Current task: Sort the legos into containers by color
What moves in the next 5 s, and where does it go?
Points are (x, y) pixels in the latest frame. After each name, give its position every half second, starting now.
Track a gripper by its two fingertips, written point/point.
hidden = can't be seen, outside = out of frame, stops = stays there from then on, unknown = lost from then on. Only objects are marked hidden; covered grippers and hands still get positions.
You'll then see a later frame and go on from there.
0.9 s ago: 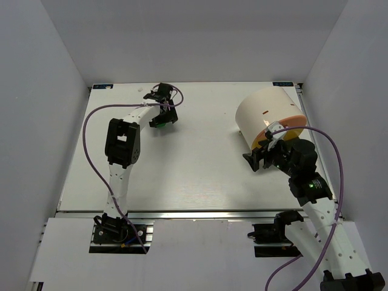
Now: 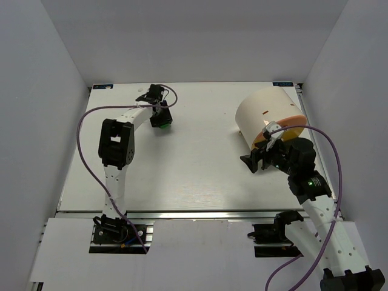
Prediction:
green lego brick: (165, 125) (200, 116) (210, 122) (213, 125) (214, 123) (220, 122) hidden hidden hidden (264, 147) (265, 147)
robot's left gripper: (162, 126)/(171, 123) (201, 119)/(203, 116) (213, 123)/(210, 120) (217, 128)/(215, 123) (218, 128)/(216, 123) (218, 128)/(214, 120) (210, 121)/(208, 114) (203, 124)/(203, 119) (202, 126)/(202, 121) stops
robot's right gripper: (240, 156)/(254, 144) (227, 158)/(233, 145) (222, 142)/(229, 122) (213, 138)/(219, 116) (208, 129)/(213, 116) (213, 125)/(216, 117) (244, 133)/(251, 129) (263, 148)/(271, 147) stops

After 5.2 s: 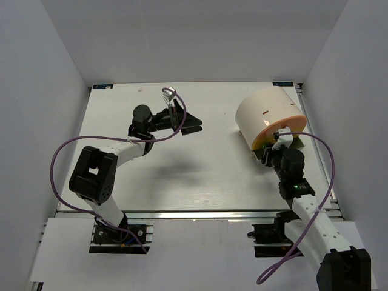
grey drawer of the round container: (279, 147) (279, 147) (279, 147) (279, 147) (278, 146) (277, 144) (275, 142) stops
robot's left gripper: (202, 128)/(202, 122) (202, 128)/(202, 122) (202, 128)/(202, 122) (201, 129)/(202, 124) (201, 130)/(201, 124) (201, 130)/(201, 124) (201, 130)/(202, 125) (201, 131)/(202, 125) (198, 136)/(202, 130) (190, 132)/(199, 130) (185, 134)/(196, 132)
robot's right gripper: (262, 148)/(270, 147) (261, 149)/(272, 147) (264, 146)/(264, 146) (276, 154)/(276, 154) (276, 160)/(276, 160) (269, 157)/(269, 157) (270, 149)/(270, 149) (270, 147)/(270, 147) (251, 160)/(262, 142) (248, 142)/(260, 132) (251, 138)/(266, 130)

